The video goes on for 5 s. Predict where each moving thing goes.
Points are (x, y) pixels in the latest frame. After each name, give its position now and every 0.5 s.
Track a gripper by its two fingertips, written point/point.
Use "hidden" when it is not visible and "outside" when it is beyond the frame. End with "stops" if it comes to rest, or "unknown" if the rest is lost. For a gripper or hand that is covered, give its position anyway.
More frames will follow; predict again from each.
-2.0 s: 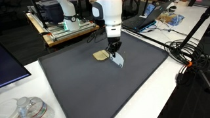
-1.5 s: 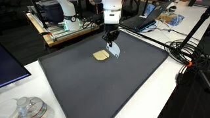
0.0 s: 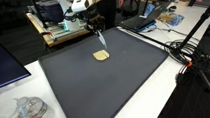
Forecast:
white dough scraper: (102, 39) (100, 42) (97, 47) (98, 48) (97, 49) (96, 51) (95, 53) (99, 49) (103, 45) (107, 41) (111, 39)
gripper: (99, 36)/(99, 36) (97, 38)/(97, 38) (95, 44)/(95, 44) (96, 46)/(96, 45) (97, 47)/(97, 47) (94, 49)/(95, 48) (93, 49)/(94, 49) (95, 47)/(96, 47) (101, 41)/(101, 40) (105, 38)/(106, 38) (108, 36)/(109, 36)

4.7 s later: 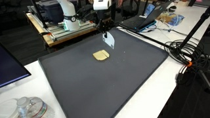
white dough scraper: (109, 40) (112, 38) (118, 37) (118, 37) (115, 39) (117, 41) (117, 43) (116, 44) (114, 46) (113, 46) (112, 43)
gripper: (106, 38)/(106, 37) (109, 36)/(110, 36) (116, 35)/(116, 35) (116, 35)/(116, 35) (112, 36)/(113, 36) (115, 39)/(115, 39) (115, 41)/(116, 41) (114, 42)/(114, 42) (112, 44)/(112, 44) (111, 44)/(111, 44) (109, 41)/(110, 41)

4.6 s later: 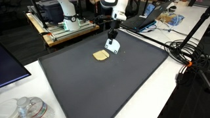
white dough scraper: (113, 46) (111, 42) (109, 37) (106, 32) (99, 32) (95, 34) (97, 34) (98, 36) (98, 40) (98, 46) (99, 49)
gripper: (111, 44)/(111, 44) (109, 40)/(109, 40) (106, 35)/(106, 34) (103, 30)/(104, 30) (97, 30)/(97, 30) (94, 32)/(95, 32) (97, 33)/(97, 33) (97, 33)/(98, 33) (98, 39)/(98, 39) (98, 44)/(98, 44) (99, 47)/(99, 47)

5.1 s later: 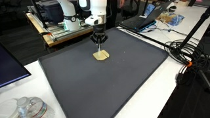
white dough scraper: (99, 50) (99, 52) (99, 52) (99, 52) (99, 53) (99, 54) (98, 53) (97, 52) (98, 52) (98, 54) (98, 55)
gripper: (99, 48)/(99, 48) (99, 49)/(100, 49) (99, 50)/(99, 50) (99, 50)/(100, 50) (99, 50)/(99, 50) (99, 51)/(99, 51) (98, 50)/(98, 50) (96, 48)/(97, 48) (97, 49)/(98, 49) (98, 53)/(98, 53) (97, 52)/(97, 52)

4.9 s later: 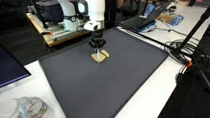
white dough scraper: (98, 55) (97, 52) (96, 50) (97, 51) (97, 55) (98, 59) (99, 62) (99, 64) (99, 61) (101, 52) (103, 43)
bread slice: (99, 57) (98, 54) (97, 53) (98, 53) (98, 55) stops
gripper: (97, 53)/(98, 53) (96, 49)/(96, 49) (94, 47)/(95, 47) (95, 48)/(95, 48) (96, 52)/(97, 52) (98, 56)/(98, 56) (98, 60)/(99, 60) (98, 62)/(99, 61) (99, 58)/(100, 58) (100, 50)/(101, 50) (103, 41)/(103, 41)

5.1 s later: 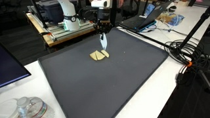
white dough scraper: (103, 41) (98, 40) (93, 39) (89, 40) (87, 43) (84, 45) (84, 46) (90, 47) (96, 46) (102, 45) (109, 42)
gripper: (103, 40)/(103, 40) (96, 37)/(97, 36) (94, 36)/(94, 36) (90, 38)/(90, 38) (88, 40)/(88, 40) (86, 43)/(86, 43) (85, 44)/(85, 44) (91, 45)/(92, 45) (97, 45)/(97, 45) (101, 43)/(101, 43) (108, 40)/(109, 40)

